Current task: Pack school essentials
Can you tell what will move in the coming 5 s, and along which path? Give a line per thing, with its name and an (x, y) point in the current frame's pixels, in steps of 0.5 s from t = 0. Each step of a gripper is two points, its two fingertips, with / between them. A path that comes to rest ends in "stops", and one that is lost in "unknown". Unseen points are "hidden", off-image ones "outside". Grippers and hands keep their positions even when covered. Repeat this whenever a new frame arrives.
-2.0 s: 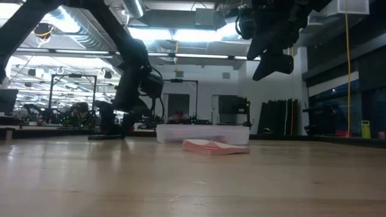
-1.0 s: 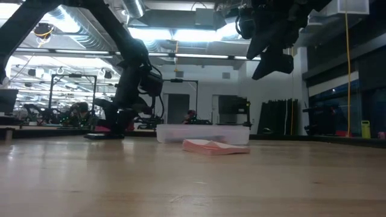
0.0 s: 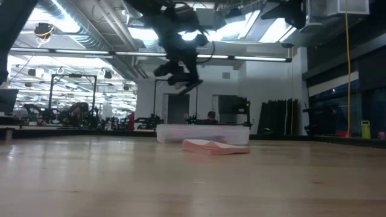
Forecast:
black stapler: (189, 86) (192, 108) (189, 116) (191, 118) (190, 119) (187, 121) stops
robot's left gripper: (189, 86)/(195, 83) (199, 108)/(203, 106) (197, 112)/(200, 111) (197, 118)/(201, 116) (197, 119)/(201, 117) (197, 115)/(203, 112) (179, 75)/(186, 69) (126, 52)/(129, 39) (59, 61)/(55, 48) (116, 99)/(121, 88) (142, 121)/(151, 114)
robot's right gripper: outside/(262, 19) outside/(270, 3) outside outside outside outside/(275, 2) outside/(278, 8) (292, 1)/(293, 23) (283, 38)/(285, 56) (269, 55)/(269, 76) (236, 113)/(240, 122)

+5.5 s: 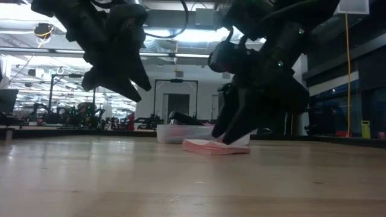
pink sticky note pad: (215, 148) (211, 148) (208, 148) (206, 148) (205, 148) (205, 149) (205, 150) (202, 150) (199, 150) (195, 150) (187, 148)
robot's left gripper: (139, 100)/(147, 90) (133, 98)/(140, 88) (130, 99)/(138, 88) (130, 99)/(137, 88) (124, 96)/(131, 85) (130, 62)/(136, 47) stops
robot's right gripper: (225, 141)/(215, 136) (225, 136)/(209, 134) (209, 157)/(210, 157) (180, 123)/(191, 129) (197, 121)/(194, 124) (200, 136)/(196, 136) (207, 157)/(202, 156) (188, 136)/(185, 137) (204, 144)/(196, 143) (208, 155)/(199, 154) (203, 164)/(202, 164)

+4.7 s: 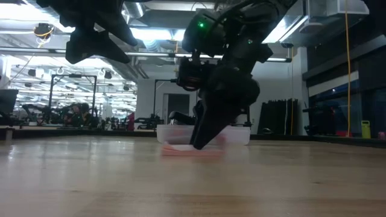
pink sticky note pad: (193, 151) (184, 146) (177, 140) (183, 96) (217, 109) (217, 131) stops
robot's left gripper: (128, 61)/(134, 45) (128, 61)/(134, 46) (127, 60)/(133, 45) (124, 58)/(129, 42) (124, 59)/(130, 42) (124, 58)/(130, 43) (125, 58)/(131, 43) (125, 58)/(131, 43) (134, 38)/(136, 24) (137, 45)/(135, 36) (113, 51)/(109, 41)
robot's right gripper: (208, 164)/(201, 164) (200, 161)/(200, 161) (186, 132)/(186, 132) (187, 88)/(187, 88) (217, 98)/(217, 98) (221, 102)/(222, 104) (238, 61)/(240, 66) (258, 16)/(258, 22) outside outside/(288, 10) outside

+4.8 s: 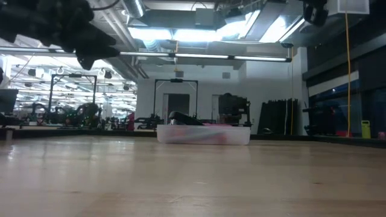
robot's left gripper: (121, 53)/(117, 43) (107, 48)/(101, 37) (103, 46)/(96, 37) (105, 48)/(99, 40) stops
robot's right gripper: outside outside outside outside (312, 22)/(302, 33) (330, 13)/(318, 22) (327, 32)/(314, 39) stops

